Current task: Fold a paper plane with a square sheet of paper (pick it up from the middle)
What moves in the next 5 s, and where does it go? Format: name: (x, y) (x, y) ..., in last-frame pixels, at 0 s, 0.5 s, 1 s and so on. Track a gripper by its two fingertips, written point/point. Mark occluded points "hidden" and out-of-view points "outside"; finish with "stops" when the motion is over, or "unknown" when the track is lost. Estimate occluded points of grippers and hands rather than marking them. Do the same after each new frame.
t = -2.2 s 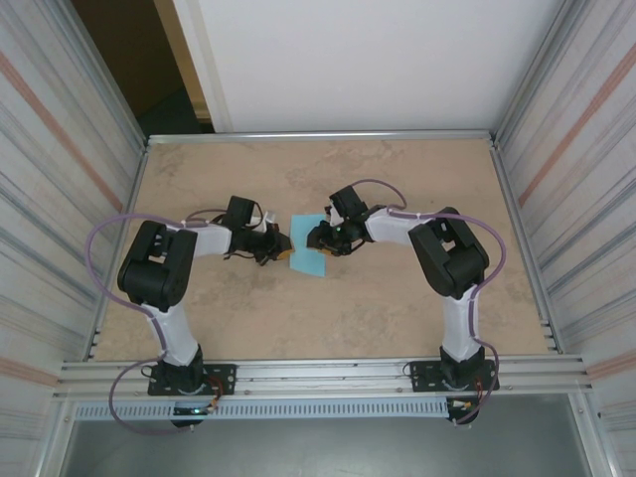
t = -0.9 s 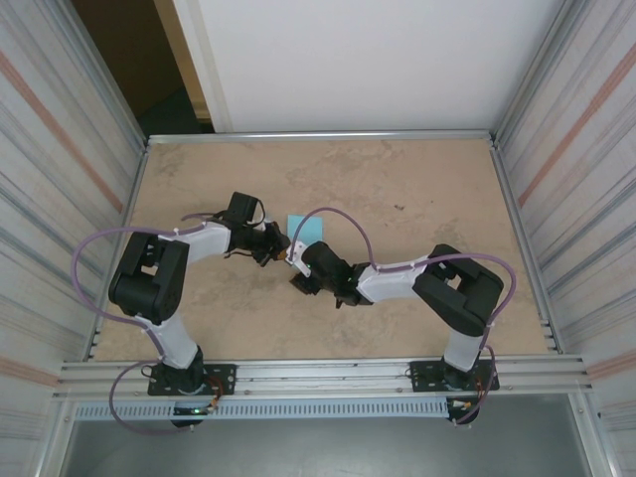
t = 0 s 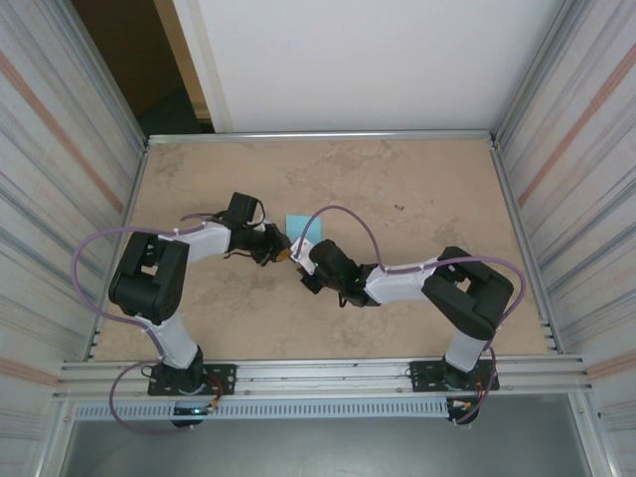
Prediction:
robot's left gripper: (292, 253)/(294, 251) (280, 239)/(288, 231) (301, 245)/(303, 244) (303, 244)/(304, 244) (303, 244)/(304, 244) (305, 245)/(305, 244) (305, 245)/(306, 244) (305, 245)/(306, 244) (305, 245)/(306, 244) (305, 245)/(306, 244) (280, 233)/(285, 229)
robot's right gripper: (301, 263)/(301, 263) (304, 268)/(304, 268) (303, 279)/(303, 279) (308, 269)/(308, 269) stops

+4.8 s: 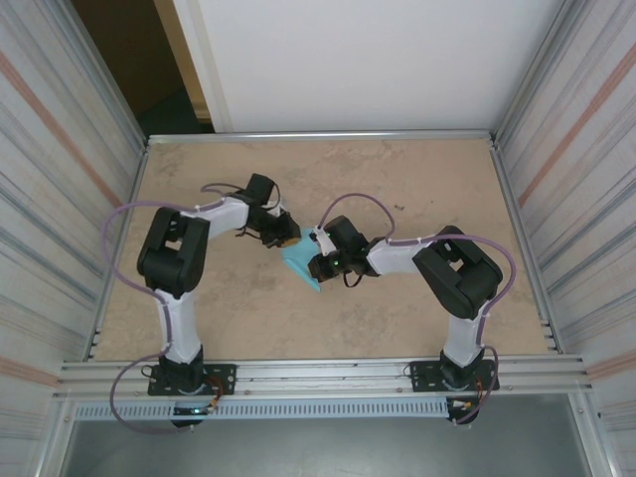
robot's left gripper: (297, 241)/(300, 239) (291, 264)/(294, 261) (299, 271)/(301, 270) (300, 272)/(301, 271) (300, 272)/(301, 272) (296, 240)/(297, 239) (296, 245)/(297, 244) stops

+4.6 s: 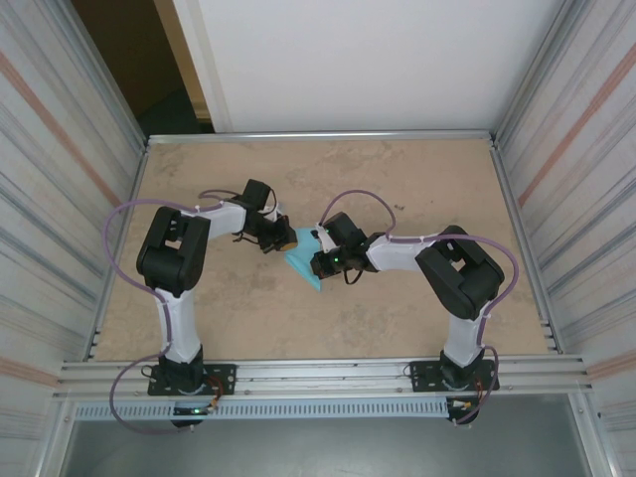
robot's left gripper: (296, 245)/(297, 245) (296, 245)/(297, 245) (297, 245)/(297, 245) (294, 234)/(299, 231) (303, 265)/(305, 264) (302, 272)/(303, 271) (305, 264)/(306, 264) stops
robot's right gripper: (314, 267)/(314, 267) (313, 267)/(313, 267) (314, 268)/(314, 268) (313, 268)/(313, 268) (312, 267)/(312, 267) (312, 267)/(312, 267) (312, 267)/(312, 267) (312, 267)/(312, 267) (307, 265)/(318, 262) (311, 255)/(319, 254) (304, 269)/(306, 269)

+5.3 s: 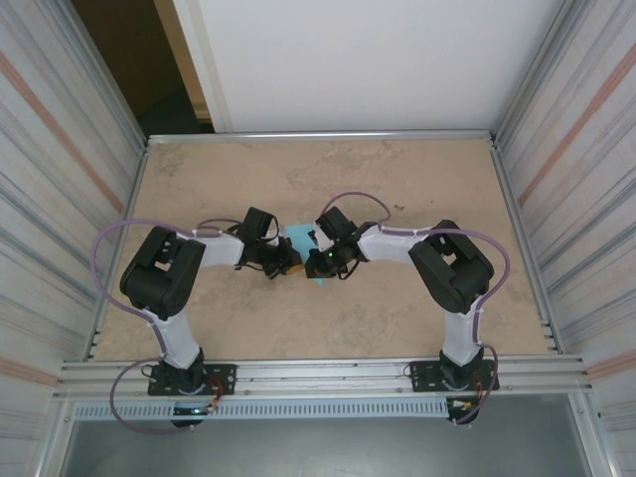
robot's left gripper: (302, 266)/(302, 266) (302, 267)/(302, 266) (302, 267)/(302, 266) (302, 266)/(302, 266) (302, 264)/(303, 264) (307, 263)/(308, 262) (304, 262)/(305, 261) (282, 243)/(283, 243) (273, 248)/(283, 241) (285, 261)/(293, 253) (290, 261)/(294, 257)
robot's right gripper: (308, 275)/(309, 275) (310, 276)/(311, 276) (324, 287)/(325, 287) (313, 269)/(313, 269) (313, 276)/(314, 276) (313, 276)/(314, 276) (313, 276)/(314, 276) (313, 276)/(314, 276) (312, 252)/(320, 253) stops

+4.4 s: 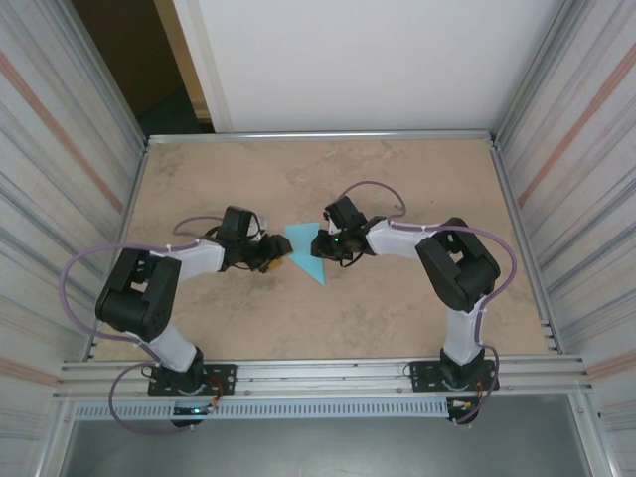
robot's left gripper: (283, 260)/(293, 252) (288, 262)/(294, 258) (294, 254)/(298, 250) (293, 250)/(294, 248) (294, 247)/(294, 246) (289, 245)/(289, 245) (288, 245)/(288, 245) (284, 248)/(288, 244) (263, 245)/(273, 234) (285, 256)/(288, 253) (290, 256)/(292, 254)
robot's right gripper: (314, 252)/(319, 252) (316, 253)/(319, 254) (316, 253)/(320, 254) (316, 253)/(320, 253) (317, 245)/(331, 243) (302, 265)/(312, 257) (302, 270)/(310, 264) (308, 266)/(310, 264) stops

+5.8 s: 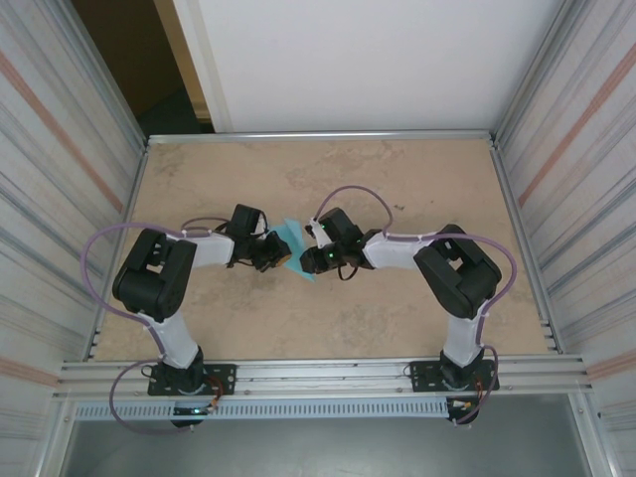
robot's left gripper: (290, 257)/(291, 255) (290, 257)/(291, 256) (290, 257)/(292, 255) (289, 257)/(291, 255) (279, 250)/(281, 248) (277, 257)/(279, 255) (283, 259)/(290, 253) stops
robot's right gripper: (302, 264)/(308, 262) (304, 265)/(309, 263) (304, 264)/(306, 263) (302, 266)/(302, 266) stops

